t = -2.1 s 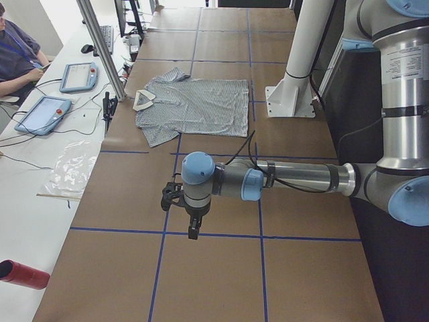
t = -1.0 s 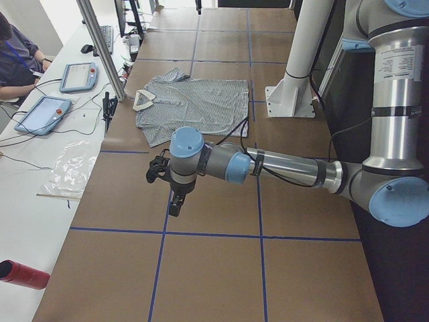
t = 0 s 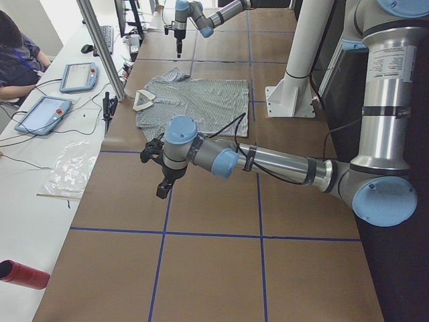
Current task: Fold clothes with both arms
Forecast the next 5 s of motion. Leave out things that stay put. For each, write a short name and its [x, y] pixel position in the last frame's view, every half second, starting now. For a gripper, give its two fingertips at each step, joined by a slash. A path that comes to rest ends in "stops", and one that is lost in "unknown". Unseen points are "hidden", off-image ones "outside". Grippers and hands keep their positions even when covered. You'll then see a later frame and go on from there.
robot's left gripper: [164, 196]/[177, 177] [165, 194]/[178, 175] [167, 191]/[180, 173] [167, 190]/[180, 172] [170, 189]/[182, 170] [170, 189]/[182, 170] [170, 188]/[182, 169] [172, 186]/[184, 167] stops
robot's right gripper: [180, 58]/[179, 52] [176, 66]/[176, 59] [178, 71]/[177, 65] [179, 73]/[179, 67] [178, 72]/[178, 68] [177, 71]/[177, 67] [176, 70]/[176, 69] [177, 71]/[176, 67] [177, 71]/[176, 67] [176, 69]/[176, 69] [174, 67]/[174, 67]

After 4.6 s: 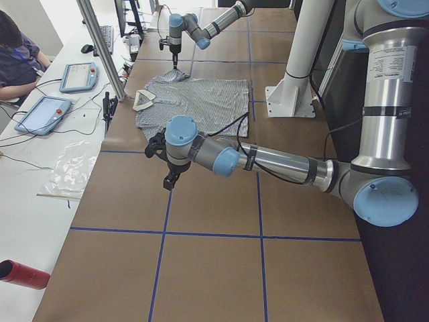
robot's left gripper: [172, 186]/[184, 166] [171, 184]/[183, 165] [171, 185]/[183, 166] [171, 185]/[183, 165] [171, 181]/[183, 161] [166, 170]/[179, 152] [160, 138]/[167, 122] [155, 138]/[157, 123] [153, 148]/[154, 135] [153, 150]/[154, 138] [153, 149]/[153, 139]
robot's right gripper: [176, 69]/[176, 69] [174, 67]/[174, 67] [175, 69]/[175, 69] [166, 79]/[166, 79] [163, 84]/[163, 83] [165, 86]/[165, 79] [181, 68]/[182, 60] [193, 54]/[190, 46] stops

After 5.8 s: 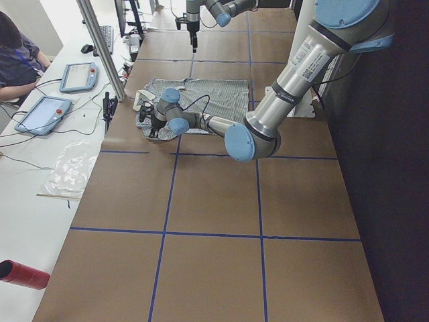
robot's left gripper: [152, 137]/[152, 137] [160, 114]/[160, 114] [169, 111]/[168, 108] [172, 109]/[169, 98] [188, 108]/[186, 95] [198, 109]/[198, 95] [200, 109]/[199, 95] [201, 109]/[200, 95] [201, 109]/[201, 95] [204, 109]/[203, 96] [215, 122]/[213, 108]
robot's right gripper: [195, 53]/[193, 46] [195, 53]/[193, 46] [195, 53]/[193, 46] [196, 54]/[194, 46] [212, 63]/[213, 56] [238, 76]/[240, 70] [244, 83]/[246, 75] [244, 85]/[246, 78] [245, 84]/[246, 80] [246, 82]/[246, 82] [244, 79]/[244, 79]

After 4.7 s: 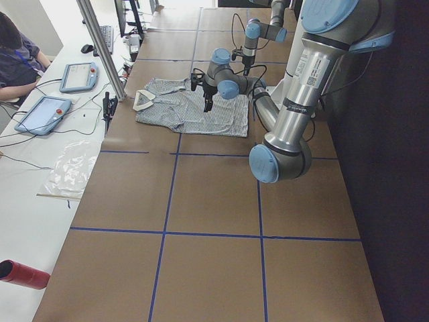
striped polo shirt: [194, 106] [194, 106] [194, 106] [194, 106] [194, 106] [194, 106] [195, 105] [206, 103] [217, 101] [207, 103] [198, 105]
robot's left gripper: [206, 112]/[205, 98] [230, 127]/[226, 114] [248, 134]/[241, 123] [250, 140]/[243, 129] [249, 139]/[244, 132] [246, 133]/[246, 132] [248, 125]/[248, 125] [268, 111]/[267, 111] [271, 106]/[271, 105] [247, 104]/[247, 104] [213, 109]/[213, 109]
robot's right gripper: [246, 81]/[246, 81] [243, 78]/[244, 78] [243, 77]/[243, 77] [243, 77]/[243, 77] [243, 76]/[243, 76] [242, 76]/[242, 76] [243, 72]/[243, 72] [254, 66]/[254, 66] [258, 59]/[258, 59] [226, 60]/[226, 60] [196, 64]/[196, 64]

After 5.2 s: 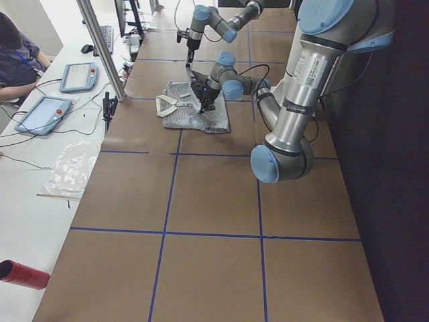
robot's left gripper: [201, 113]/[201, 113] [179, 123]/[179, 123] [172, 128]/[172, 128] [171, 125]/[171, 124] [169, 123]/[168, 121] [167, 119]/[161, 106] [171, 108]/[165, 94] [173, 104]/[166, 89] [174, 104]/[168, 89] stops
robot's right gripper: [188, 67]/[188, 67] [173, 71]/[173, 71] [166, 69]/[166, 69] [165, 69]/[165, 69] [168, 75]/[169, 73] [179, 76]/[179, 70] [198, 78]/[200, 72] [204, 80]/[205, 74] [205, 82]/[206, 77] [205, 80]/[205, 79] [210, 76]/[210, 76]

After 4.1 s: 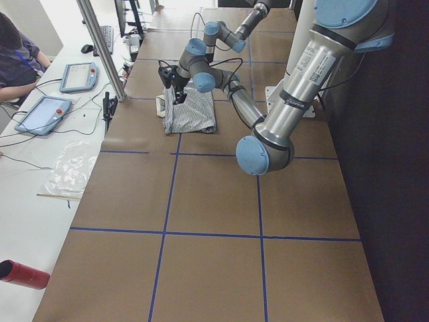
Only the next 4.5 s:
striped polo shirt: [188, 108] [191, 105] [194, 102] [203, 96] [223, 86] stops
robot's left gripper: [175, 104]/[168, 90] [176, 105]/[170, 91] [177, 105]/[171, 90] [178, 105]/[172, 91] [183, 103]/[177, 89] [207, 103]/[200, 91] [237, 109]/[227, 99] [242, 111]/[233, 102] [240, 113]/[231, 105] [239, 113]/[232, 106]
robot's right gripper: [205, 81]/[205, 78] [206, 79]/[206, 79] [213, 74]/[213, 74] [233, 66]/[233, 66] [257, 59]/[257, 58] [251, 58]/[250, 54] [238, 52]/[239, 48] stops

